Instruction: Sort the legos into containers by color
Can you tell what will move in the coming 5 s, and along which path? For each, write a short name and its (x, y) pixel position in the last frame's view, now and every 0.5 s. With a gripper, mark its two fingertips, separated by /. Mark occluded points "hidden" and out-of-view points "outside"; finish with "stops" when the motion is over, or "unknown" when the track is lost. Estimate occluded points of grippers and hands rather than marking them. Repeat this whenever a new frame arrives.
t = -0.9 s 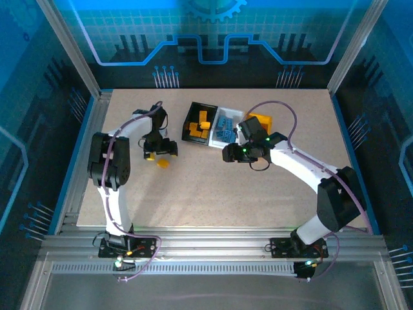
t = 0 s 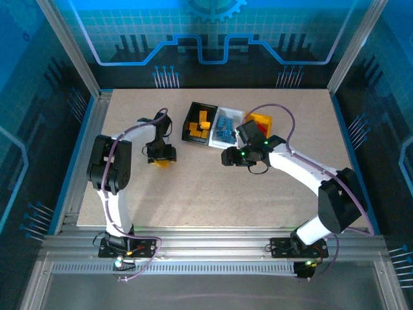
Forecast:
yellow lego brick: (163, 163) (171, 152) (178, 141) (187, 125) (196, 117) (198, 121) stops
robot's left gripper: (158, 163)/(172, 162) (163, 167)/(175, 166) (165, 168)/(175, 166) (190, 119)/(198, 115) (195, 120)/(205, 113) (193, 118)/(204, 111) (175, 128)/(194, 119) (149, 151)/(171, 145) (132, 167)/(155, 163) (119, 157)/(143, 152) (130, 149)/(152, 147)
robot's right gripper: (224, 160)/(235, 160) (224, 161)/(236, 162) (225, 162)/(236, 162) (237, 164)/(248, 165) (251, 168)/(263, 170) (251, 170)/(265, 172) (250, 172)/(267, 174) (246, 159)/(270, 157) (272, 149)/(295, 149) (266, 148)/(287, 145) (264, 150)/(285, 146)

